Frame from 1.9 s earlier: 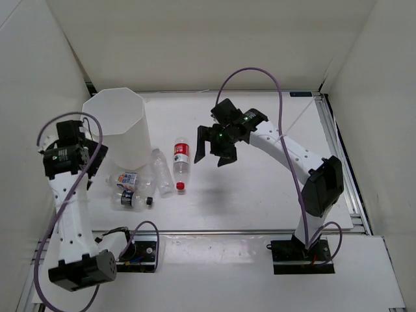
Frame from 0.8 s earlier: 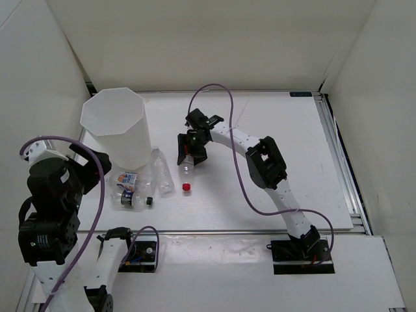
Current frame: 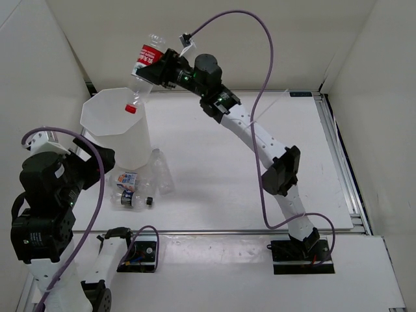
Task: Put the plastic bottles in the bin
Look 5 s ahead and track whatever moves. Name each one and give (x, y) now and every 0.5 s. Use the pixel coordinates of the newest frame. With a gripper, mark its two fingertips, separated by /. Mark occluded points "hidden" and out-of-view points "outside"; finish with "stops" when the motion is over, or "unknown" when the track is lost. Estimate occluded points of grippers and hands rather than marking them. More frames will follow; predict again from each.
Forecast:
red-label bottle: (144, 73) (123, 115) hidden hidden hidden hidden hidden hidden (113, 132) hidden hidden
clear unlabeled bottle: (162, 173) (162, 173) (162, 173) (162, 173) (162, 173) (175, 166) (145, 94) (118, 107) hidden hidden hidden
robot's left gripper: (89, 166)/(112, 150) (101, 154)/(124, 143) (93, 173)/(115, 157) (95, 185)/(113, 166) (95, 182)/(113, 163) (95, 188)/(111, 169) (98, 192)/(114, 172) (99, 183)/(120, 166) (107, 194)/(122, 173) (123, 214)/(129, 192) (128, 209)/(131, 192)
robot's right gripper: (138, 72)/(145, 74) (124, 97)/(143, 91) (172, 96)/(193, 91) (158, 167)/(175, 162) (153, 169)/(169, 165) (172, 171)/(178, 170) (132, 75)/(138, 72) (114, 106)/(128, 93) (139, 74)/(160, 59) (182, 119)/(204, 106) (212, 121)/(236, 109)

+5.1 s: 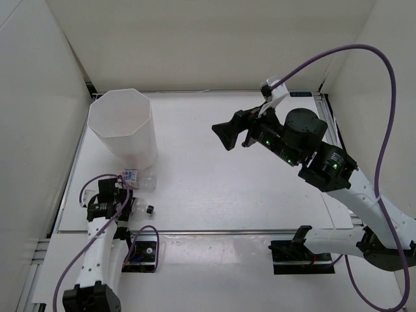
small black-capped bottle: (133, 205) (105, 159) (109, 125) (120, 135) stops
bottle with blue and orange label: (132, 180) (132, 180) (132, 180) (132, 180) (132, 180) (133, 180) (136, 178) (136, 178) (134, 177) (133, 176) (144, 189)
robot's left gripper: (128, 210)/(130, 195) (96, 162)/(98, 146) (82, 115)/(94, 93) (102, 171)/(109, 151) (127, 192)/(130, 173) (126, 195)/(127, 176) (127, 186)/(129, 168) (127, 194)/(130, 174) (126, 188)/(128, 169) (126, 183)/(129, 164) (139, 193)/(141, 179)
robot's right gripper: (213, 125)/(237, 113) (212, 138)/(235, 128) (206, 141)/(229, 131) (221, 142)/(243, 134) (219, 148)/(241, 138) (224, 152)/(246, 142) (220, 155)/(241, 145) (220, 155)/(241, 143) (223, 156)/(244, 143) (230, 159)/(252, 148) (227, 158)/(250, 148)

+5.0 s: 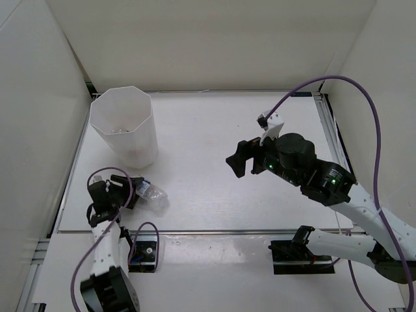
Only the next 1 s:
bottle with blue and orange label: (144, 190) (101, 109) (130, 116)
robot's left gripper: (139, 193)/(142, 179) (92, 109)/(103, 97) (75, 81)/(93, 64)
robot's right gripper: (227, 159)/(249, 148) (224, 160)/(246, 150) (223, 151)/(245, 144)

